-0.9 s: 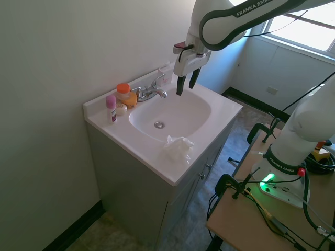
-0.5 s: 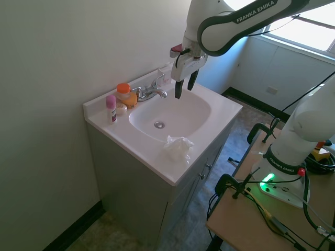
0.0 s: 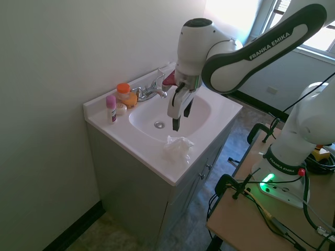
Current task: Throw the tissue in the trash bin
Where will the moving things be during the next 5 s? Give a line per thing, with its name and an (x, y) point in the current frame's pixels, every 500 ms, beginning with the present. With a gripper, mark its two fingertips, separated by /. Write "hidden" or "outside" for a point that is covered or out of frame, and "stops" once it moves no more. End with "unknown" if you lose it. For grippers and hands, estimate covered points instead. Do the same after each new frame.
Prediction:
crumpled white tissue: (178, 147) (178, 147) (178, 147) (177, 142) (175, 137) (187, 74) (199, 73) (204, 85) hidden hidden hidden
robot gripper with black fingers: (176, 131)/(186, 117) (176, 140)/(185, 127) (176, 149)/(184, 137) (176, 141)/(182, 134) (176, 133)/(179, 131) (187, 73)/(189, 73) (202, 72)/(205, 71) (205, 83)/(208, 84) (205, 89)/(208, 90) (202, 88)/(208, 90) (197, 84)/(207, 86)

